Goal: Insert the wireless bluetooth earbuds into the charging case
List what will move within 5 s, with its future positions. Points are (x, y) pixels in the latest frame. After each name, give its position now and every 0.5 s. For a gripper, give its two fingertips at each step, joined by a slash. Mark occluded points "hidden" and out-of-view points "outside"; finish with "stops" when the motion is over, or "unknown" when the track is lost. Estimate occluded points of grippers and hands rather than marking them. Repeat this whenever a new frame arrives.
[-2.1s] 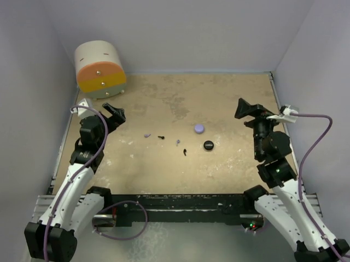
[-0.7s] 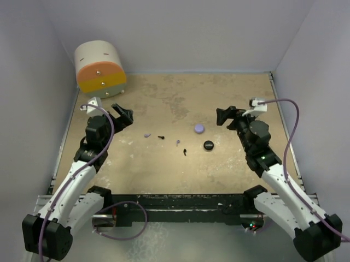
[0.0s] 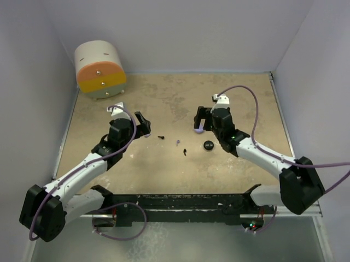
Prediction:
purple charging case: (199, 128) (199, 128) hidden hidden hidden hidden hidden hidden (182, 121) (179, 123) (178, 123)
robot's left gripper: (132, 127)/(149, 122) (132, 127)/(150, 123) (132, 128)/(150, 123) (132, 127)/(149, 123) (132, 127)/(149, 122) (131, 127)/(148, 122) (133, 125)/(149, 121) (146, 119)/(161, 115) (160, 114)/(170, 113) (166, 119)/(173, 118) (170, 120)/(177, 120)
robot's right gripper: (195, 118)/(212, 118) (192, 125)/(209, 125) (189, 127)/(206, 126) (190, 129)/(206, 128) (194, 128)/(205, 127) (194, 128)/(205, 127) (195, 128)/(204, 126) (184, 113)/(192, 108) (177, 125)/(183, 118) (174, 127)/(180, 120) (172, 127)/(178, 120)

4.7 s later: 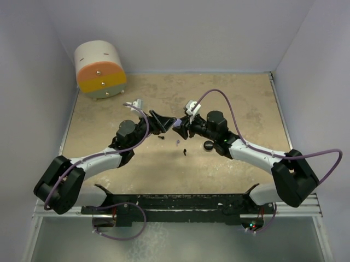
purple charging case: (178, 123) (178, 123) (177, 123) (176, 123) (175, 123) (172, 121) (172, 121) (172, 120) (171, 119) (161, 120) (155, 121)
robot's left gripper: (168, 119)/(175, 118) (172, 120)/(177, 120) (173, 120)/(178, 120) (174, 120)/(177, 120) (174, 120)/(176, 120) (168, 118)/(170, 117) (170, 117)/(172, 116) (170, 117)/(172, 116) (169, 115)/(171, 115) (161, 115)/(162, 113) (150, 117)/(151, 116)
robot's right gripper: (173, 128)/(179, 120) (172, 127)/(178, 120) (172, 127)/(177, 119) (171, 127)/(177, 119) (169, 129)/(178, 117) (179, 126)/(193, 114) (178, 121)/(194, 116) (175, 123)/(191, 117) (174, 123)/(190, 119) (182, 121)/(199, 118) (176, 126)/(189, 124)

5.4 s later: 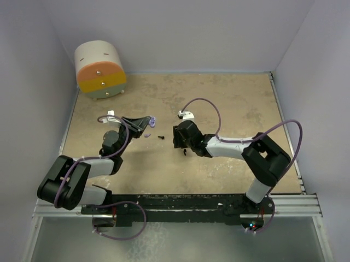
purple charging case: (152, 121) (150, 123) (149, 123) (150, 123) (150, 123) (153, 120) (159, 122) (163, 123) (164, 123) (165, 124) (166, 126)
purple earbud: hidden hidden hidden hidden hidden hidden hidden (170, 117) (166, 121) (169, 125) (169, 125)
robot's left gripper: (149, 118)/(150, 117) (147, 120)/(148, 119) (147, 120)/(147, 118) (147, 120)/(147, 119) (148, 120)/(148, 118) (150, 117)/(150, 116) (158, 118)/(158, 117) (161, 119)/(161, 117) (163, 120)/(163, 118) stops
robot's right gripper: (174, 141)/(182, 139) (173, 142)/(180, 141) (174, 140)/(179, 140) (177, 140)/(178, 140) (177, 126)/(178, 125) (179, 119)/(180, 118) (173, 116)/(174, 115) (173, 115)/(174, 114) (166, 122)/(166, 120) (169, 125)/(169, 124) (169, 127)/(169, 126)

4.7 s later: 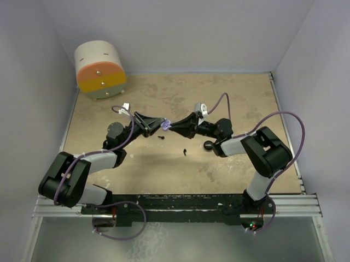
purple earbud: (170, 127) (169, 124) (168, 121) (169, 119) stops
robot's right gripper: (169, 127)/(169, 126) (169, 125)/(169, 123) (169, 121)/(169, 120) (170, 118)/(170, 117) stops

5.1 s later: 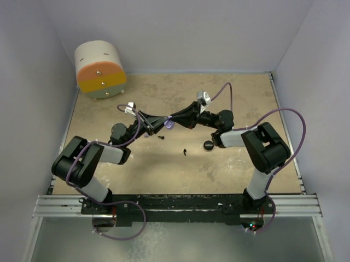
purple charging case: (170, 123) (170, 123) (169, 122) (168, 121) (168, 120) (162, 117) (144, 114) (122, 117) (120, 124) stops
purple earbud: (170, 117) (170, 117) (170, 118) (171, 118) (170, 118) (164, 116) (146, 113) (123, 115) (121, 122) stops
robot's left gripper: (168, 119)/(168, 118) (168, 119)/(168, 117) (168, 118)/(168, 117) (168, 117)/(167, 116) (167, 117)/(166, 115) (163, 114)/(162, 112) (141, 111)/(141, 109) (118, 115)/(117, 113) (116, 122)/(116, 120) stops
robot's right gripper: (170, 117)/(170, 116) (170, 118)/(170, 116) (171, 119)/(171, 118) (172, 119)/(172, 118) (171, 122)/(172, 116) (179, 126)/(182, 117) (168, 107)/(177, 97) (143, 121)/(152, 112) (138, 133)/(146, 124) (141, 136)/(147, 129) (142, 137)/(147, 131)

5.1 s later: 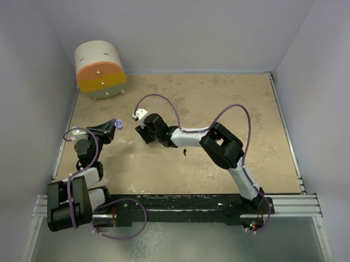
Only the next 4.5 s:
purple charging case: (118, 124) (118, 125) (119, 126) (124, 123) (135, 117) (145, 111) (154, 108) (160, 109) (163, 109) (166, 109)
purple earbud: (120, 122) (120, 123) (120, 124) (126, 121) (137, 116) (147, 109) (155, 107) (162, 107) (165, 107) (169, 107)
robot's left gripper: (115, 122)/(114, 120) (114, 123)/(114, 121) (115, 123)/(114, 121) (119, 121)/(119, 119) (131, 114)/(131, 112) (142, 109)/(142, 108) (151, 105)/(150, 103) (158, 108)/(157, 106) (162, 106)/(161, 104) (164, 106)/(164, 104)
robot's right gripper: (142, 137)/(147, 132) (143, 136)/(146, 133) (144, 134)/(146, 132) (157, 105)/(158, 104) (161, 107)/(162, 106) (164, 106)/(164, 105) (170, 105)/(170, 105) (174, 101)/(174, 101) stops

